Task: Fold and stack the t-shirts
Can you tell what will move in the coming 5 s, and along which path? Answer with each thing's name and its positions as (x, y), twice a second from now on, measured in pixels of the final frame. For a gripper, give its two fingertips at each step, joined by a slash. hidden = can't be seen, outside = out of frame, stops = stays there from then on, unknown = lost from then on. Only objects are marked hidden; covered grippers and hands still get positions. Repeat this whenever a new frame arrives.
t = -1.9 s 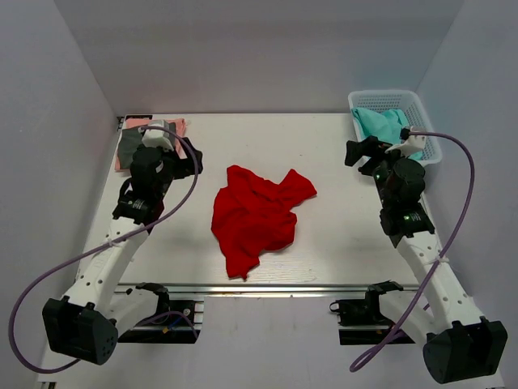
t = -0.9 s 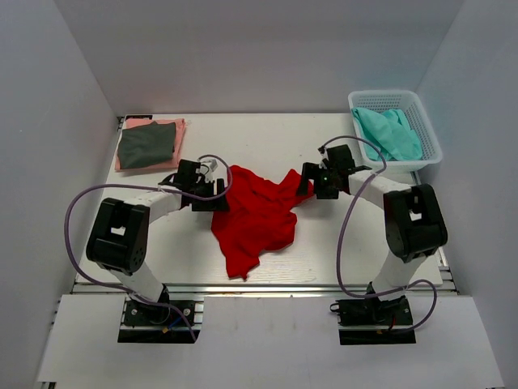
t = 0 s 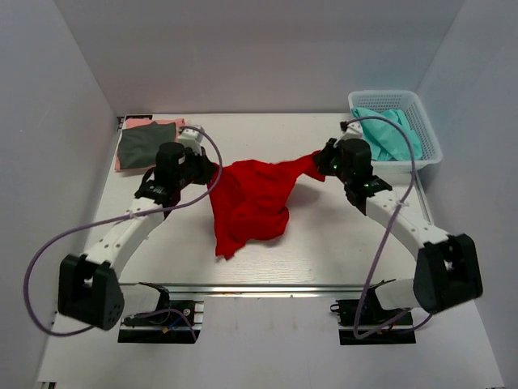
red t-shirt: (256, 197) (263, 161) (271, 156) (275, 166) (274, 187) (271, 200) (271, 196) (271, 195) (272, 194) (279, 174) (279, 179)
robot's left gripper: (215, 167)/(215, 167) (161, 143)/(161, 143) (141, 124)/(141, 124) (111, 123)/(111, 123) (151, 117)/(151, 117) (194, 149)/(194, 149) (187, 135)/(210, 132) (200, 156)/(223, 156) (212, 182)/(233, 181) (218, 183)/(238, 180) (234, 205)/(253, 206)
robot's right gripper: (314, 156)/(314, 156) (376, 133)/(376, 133) (404, 113)/(404, 113) (457, 90)/(457, 90) (407, 84)/(407, 84) (329, 125)/(329, 125) (306, 113)/(325, 112) (308, 129)/(331, 131) (301, 197)/(322, 203) (306, 150)/(325, 158) (302, 142)/(321, 145)

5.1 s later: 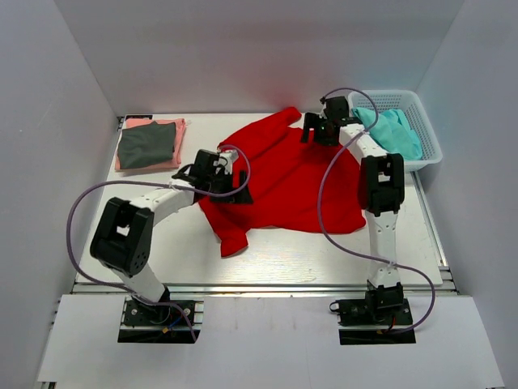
robot's left gripper: (232, 200)/(252, 202) (229, 212)/(248, 214) (244, 235)/(261, 241) (235, 242)/(248, 247) (240, 241)/(240, 241) (235, 222)/(235, 222) (200, 264)/(224, 261) (203, 238)/(221, 236) (209, 242)/(214, 241) (205, 244)/(205, 244) (183, 259)/(192, 257)
robot's right gripper: (301, 141)/(320, 144) (301, 167)/(323, 169) (308, 205)/(330, 211) (309, 204)/(330, 210) (309, 205)/(330, 210) (309, 204)/(330, 209) (311, 204)/(332, 210) (314, 204)/(336, 209) stops

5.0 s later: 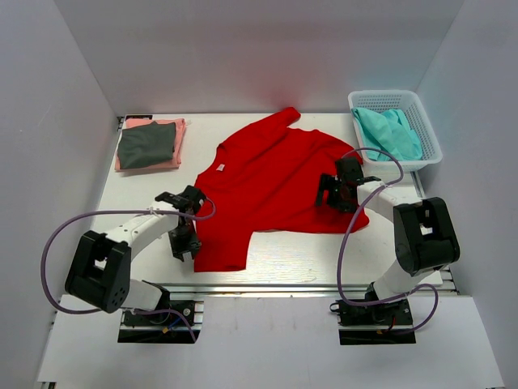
red t-shirt: (271, 187) (271, 187) (271, 187) (259, 196) (253, 202) (253, 201) (254, 193) (256, 184) stops
robot's left gripper: (183, 259)/(192, 257) (203, 193)/(228, 190) (221, 179)/(243, 178) (199, 210)/(222, 207) (207, 149)/(230, 146) (202, 146)/(222, 142) (200, 136)/(218, 130) (205, 127)/(222, 120) (211, 129)/(228, 123) (198, 214)/(220, 208) (188, 279)/(210, 270)
robot's right gripper: (317, 205)/(339, 209) (315, 188)/(337, 190) (311, 194)/(334, 197) (293, 200)/(315, 198) (294, 153)/(317, 153) (301, 145)/(321, 146) (311, 134)/(329, 138) (312, 128)/(330, 131) (295, 125)/(315, 119) (317, 181)/(340, 187) (322, 179)/(345, 187)

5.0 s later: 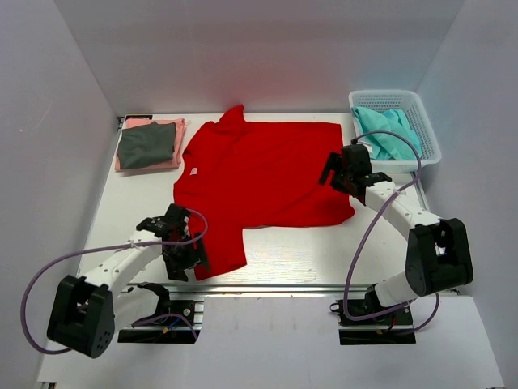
red t-shirt: (256, 184) (256, 184) (256, 184) (256, 184) (256, 184) (256, 184) (258, 179) (259, 172) (259, 161) stops
robot's left gripper: (188, 279)/(210, 270) (197, 274)/(210, 269) (196, 277)/(211, 272) (203, 276)/(203, 276) (204, 272)/(204, 272) (206, 267)/(206, 267) (222, 234)/(222, 234) (217, 181)/(217, 181) (208, 146)/(208, 146) (205, 139)/(205, 139) (193, 129)/(215, 124)
robot's right gripper: (322, 179)/(345, 187) (325, 181)/(348, 189) (331, 190)/(353, 198) (332, 197)/(355, 206) (337, 206)/(359, 215) (347, 218)/(347, 218) (343, 214)/(343, 214) (343, 189)/(343, 189) (344, 171)/(344, 171) (337, 156)/(341, 157) (320, 154)/(340, 157)

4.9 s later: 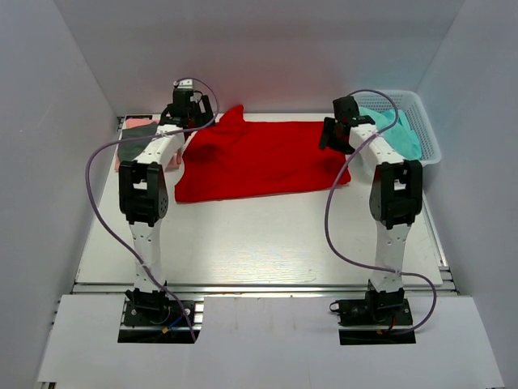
red t-shirt: (259, 157) (259, 157) (255, 160) (254, 162) (251, 166) (248, 169) stops
robot's left gripper: (190, 125)/(212, 120) (211, 177)/(231, 173) (200, 185)/(221, 180) (193, 185)/(215, 182) (192, 185)/(214, 183) stops
robot's right gripper: (323, 149)/(341, 152) (322, 172)/(345, 172) (338, 178)/(361, 180) (349, 192)/(372, 195) (357, 182)/(383, 184) (328, 197)/(349, 196) (321, 211)/(333, 211) (340, 201)/(340, 201) (341, 209)/(341, 209) (332, 201)/(350, 200) (304, 187)/(323, 186)

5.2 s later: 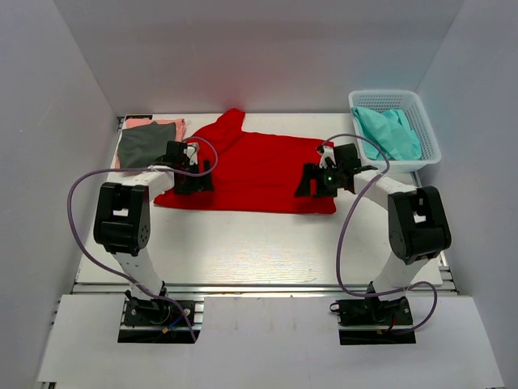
red t-shirt: (248, 173) (250, 185) (253, 206) stops
robot's left gripper: (192, 192)/(214, 190) (195, 216)/(216, 209) (190, 215)/(213, 207) (200, 148)/(222, 143) (207, 152)/(227, 147) (198, 154)/(219, 148) (196, 153)/(215, 145) (189, 160)/(208, 149) (187, 142)/(207, 131) (188, 138)/(206, 131) (190, 140)/(198, 136)
robot's right gripper: (295, 195)/(313, 195) (306, 215)/(325, 218) (313, 216)/(334, 218) (306, 173)/(327, 175) (302, 172)/(323, 174) (302, 181)/(321, 186) (301, 180)/(320, 184) (302, 174)/(321, 178) (303, 171)/(322, 173) (307, 162)/(327, 164) (308, 163)/(329, 166)

